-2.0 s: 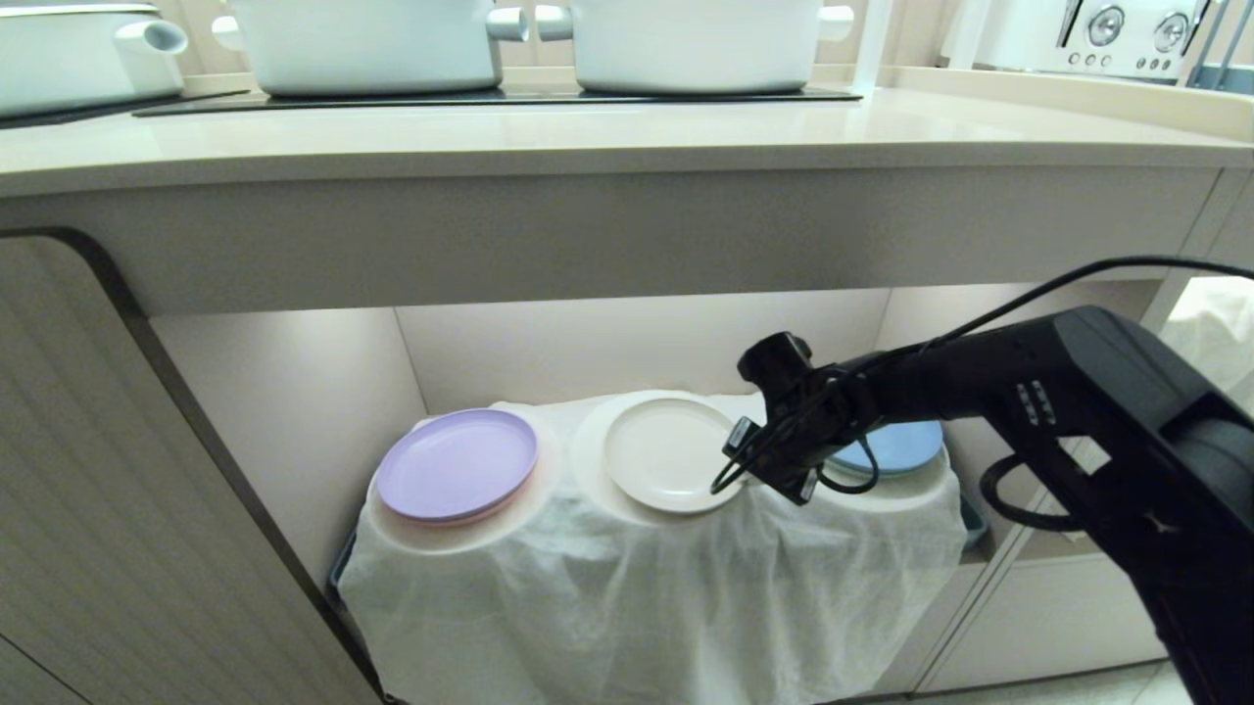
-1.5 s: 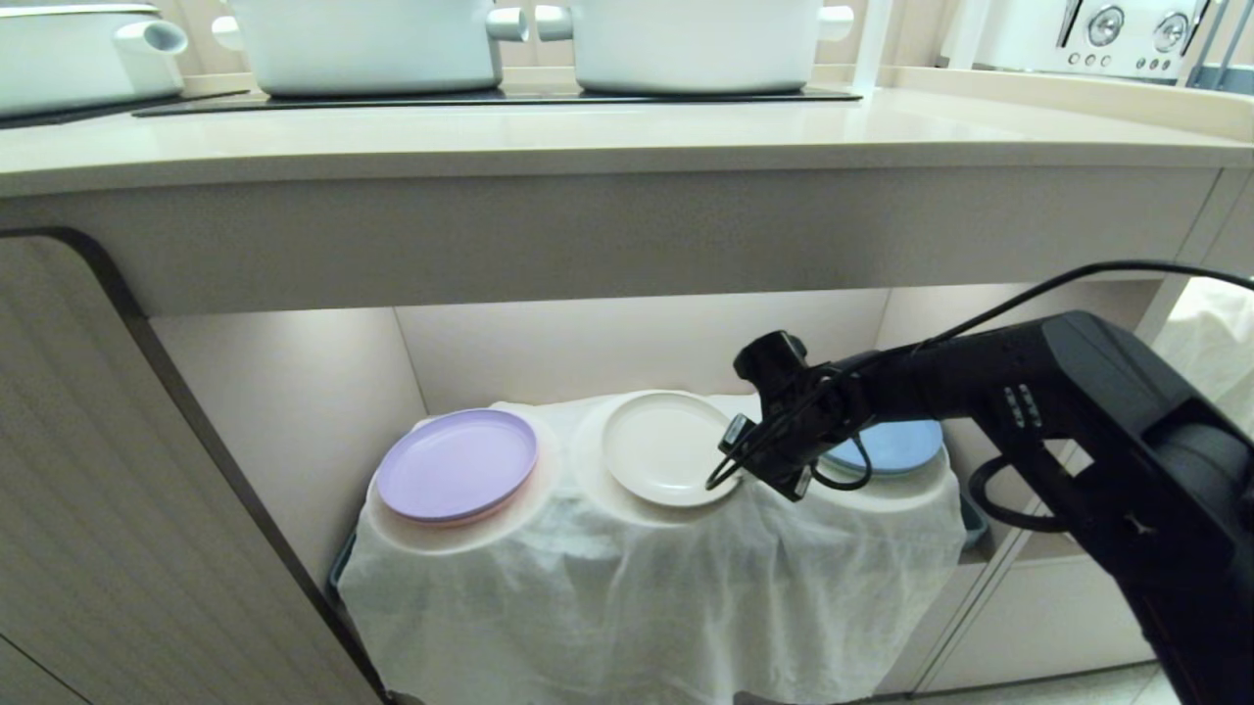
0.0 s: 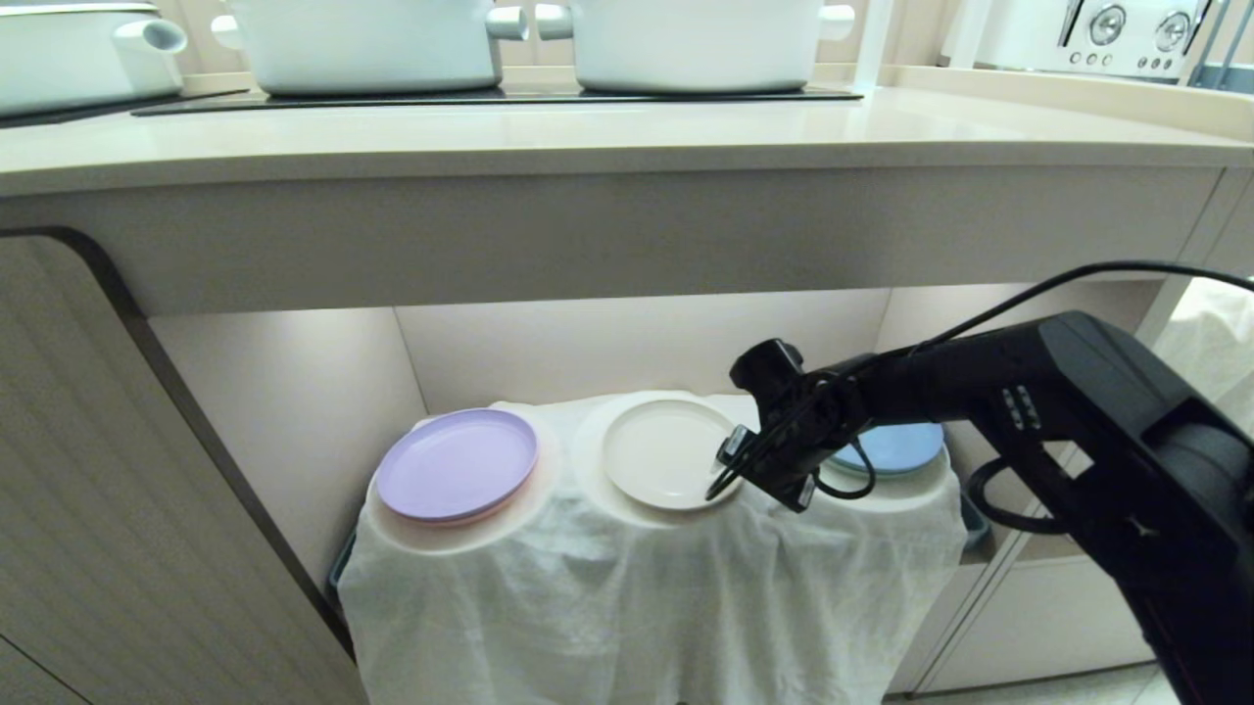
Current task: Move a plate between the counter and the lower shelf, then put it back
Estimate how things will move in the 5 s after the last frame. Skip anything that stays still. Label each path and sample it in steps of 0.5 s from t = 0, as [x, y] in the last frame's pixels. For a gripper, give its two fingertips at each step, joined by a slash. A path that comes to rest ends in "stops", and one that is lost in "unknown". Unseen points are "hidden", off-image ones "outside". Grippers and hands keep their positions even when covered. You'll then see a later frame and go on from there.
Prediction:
robot's right gripper: [715, 472]/[772, 508] [715, 478]/[781, 518] [707, 481]/[776, 523] [702, 499]/[777, 531] [711, 517]/[790, 532] [706, 503]/[783, 519] [705, 496]/[782, 512] [712, 493]/[790, 510] [731, 497]/[778, 506] [763, 530]/[766, 531] [761, 555]/[764, 556]

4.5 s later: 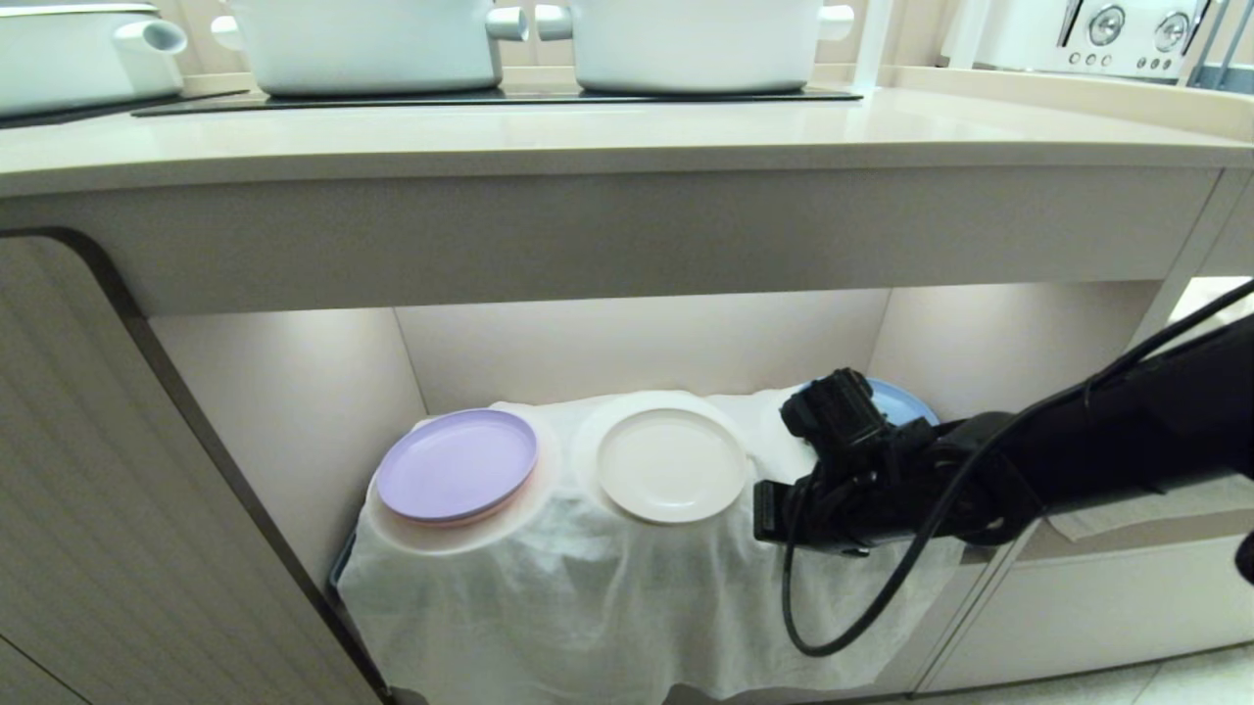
robot's right gripper: [764, 534]/[767, 534] [760, 556]/[763, 556] [728, 545]/[731, 545] [722, 544]/[724, 544] [718, 537]/[721, 537] [712, 520]/[714, 520] [711, 520]/[714, 521] [724, 530]/[726, 531] [767, 592]/[770, 592] [857, 681]/[861, 681] outside

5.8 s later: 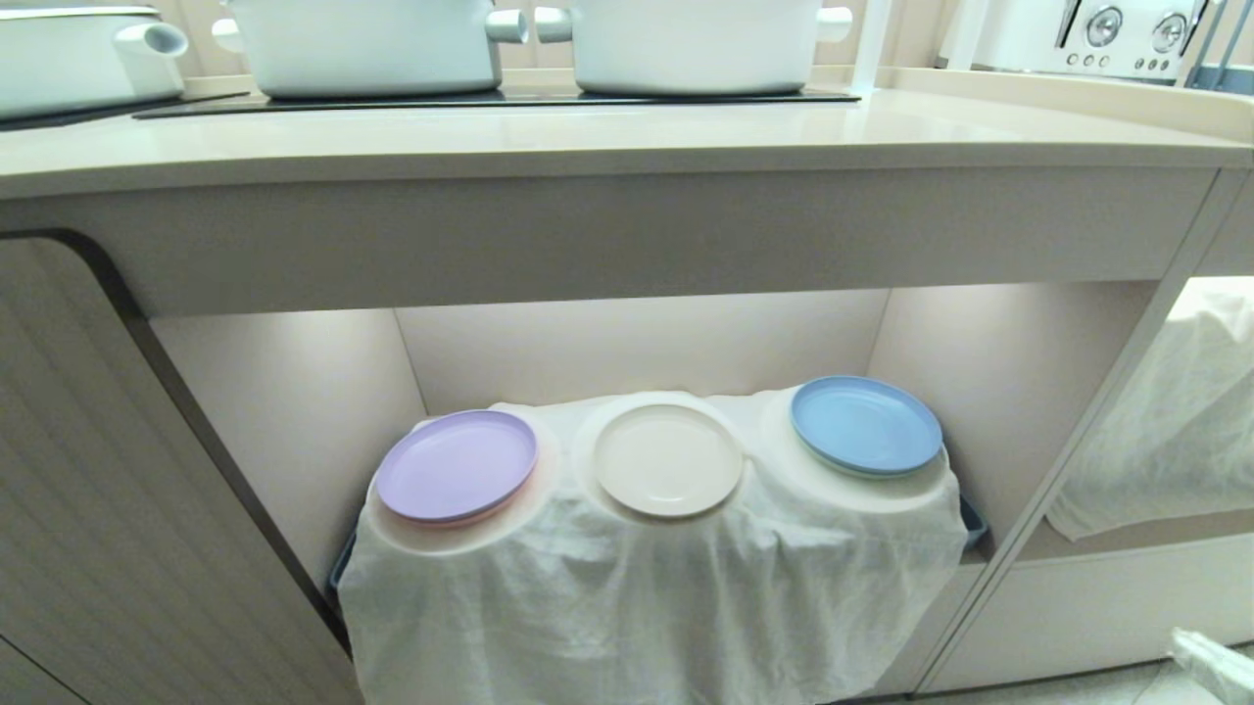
robot's right gripper: [1177, 655]/[1182, 655] outside outside outside outside outside outside outside outside [1144, 631]/[1145, 626] [951, 545]/[952, 542]

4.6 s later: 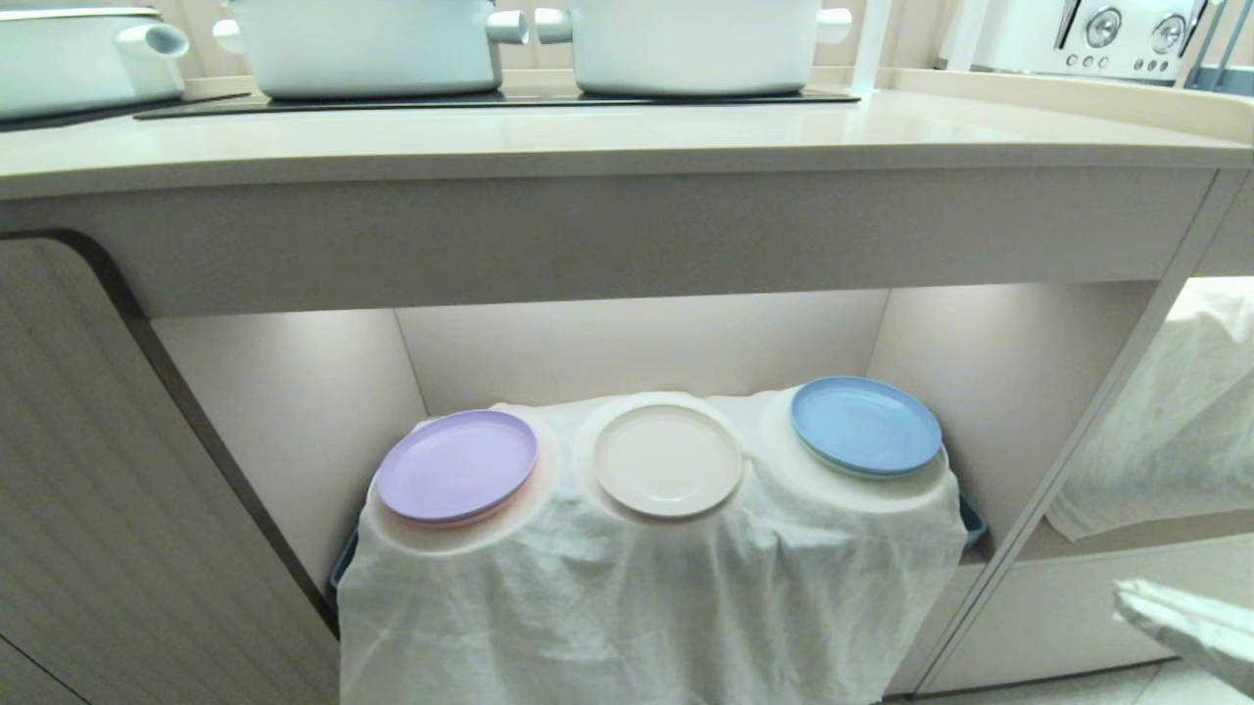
robot's right gripper: [1112, 603]/[1113, 599] [911, 540]/[912, 537] [780, 485]/[781, 483] [772, 499]/[774, 499] [749, 473]/[751, 474] [738, 460]/[740, 461] [720, 450]/[751, 464] [711, 453]/[758, 466] [706, 457]/[761, 465] [692, 456]/[750, 461] [691, 463]/[751, 466]

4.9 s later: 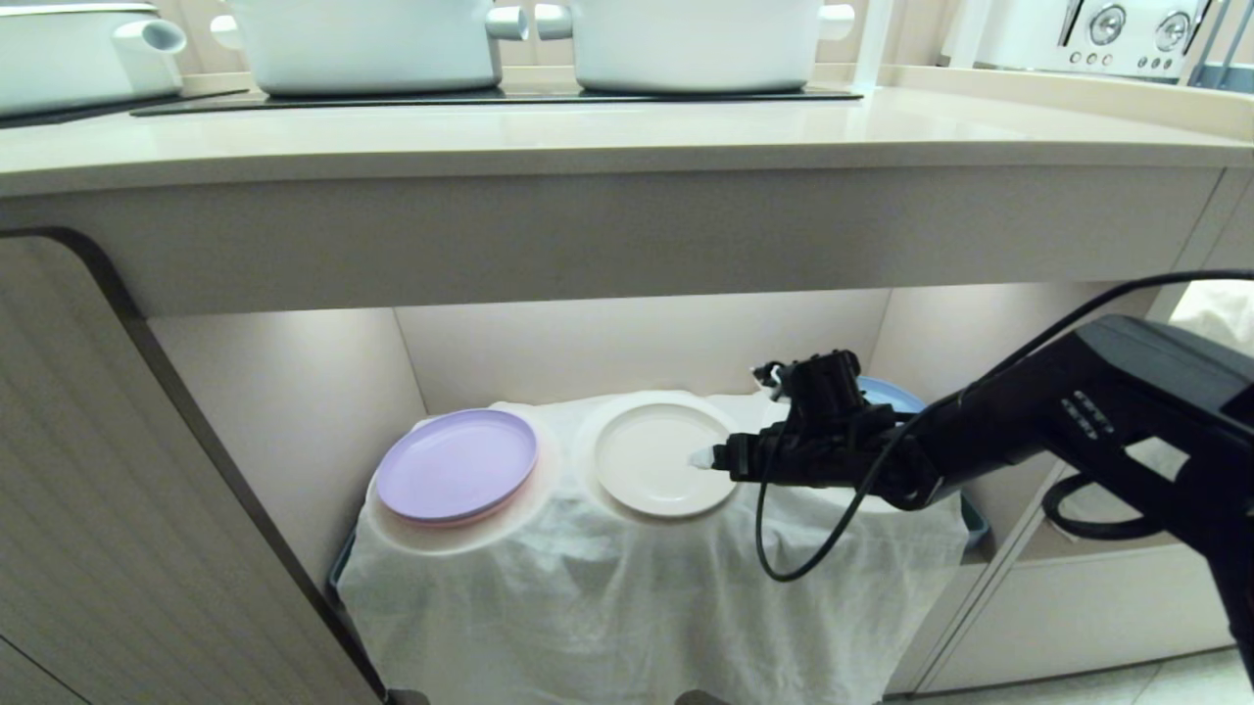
cream plate: [668, 460] [668, 460] [663, 460] [654, 460] [654, 460] [653, 460] [647, 458] [641, 456] [637, 455] [638, 462] [641, 477]
robot's right gripper: [691, 462]/[750, 465] [690, 467]/[750, 470] [677, 469]/[737, 471] [672, 471]/[733, 468] [675, 467]/[736, 464] [673, 469]/[734, 464] [682, 473]/[727, 469] [703, 470]/[707, 470] [705, 470]/[709, 469] stops

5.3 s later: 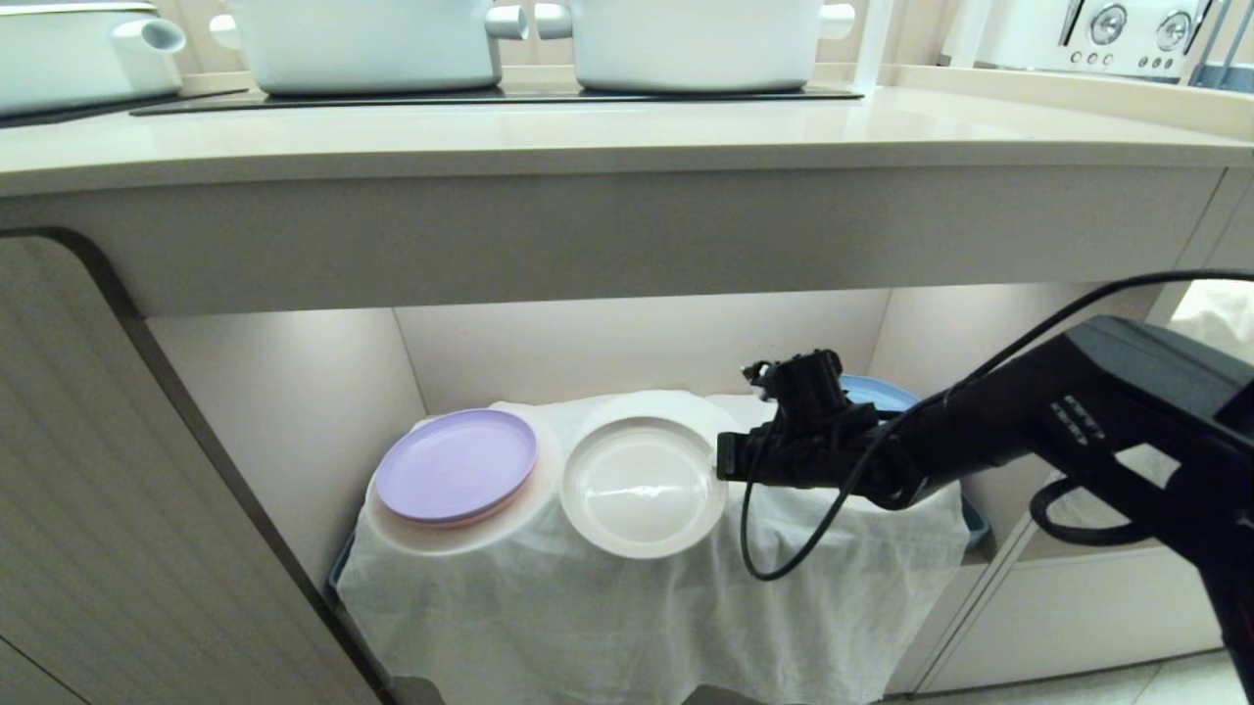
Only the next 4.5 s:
cream plate: [643, 486] [665, 494] [696, 509] [721, 523] [750, 542] [791, 554] [835, 559] [870, 580] [897, 620] [921, 656]
robot's right gripper: [714, 463]/[718, 463] [736, 471]/[740, 471] [770, 481]/[774, 482] [798, 499]/[802, 500] [827, 510]/[831, 510] [876, 538]/[881, 538] [927, 537]/[931, 538] [969, 574]/[974, 575] [1005, 632]/[1010, 633] [1021, 652]/[1027, 653]

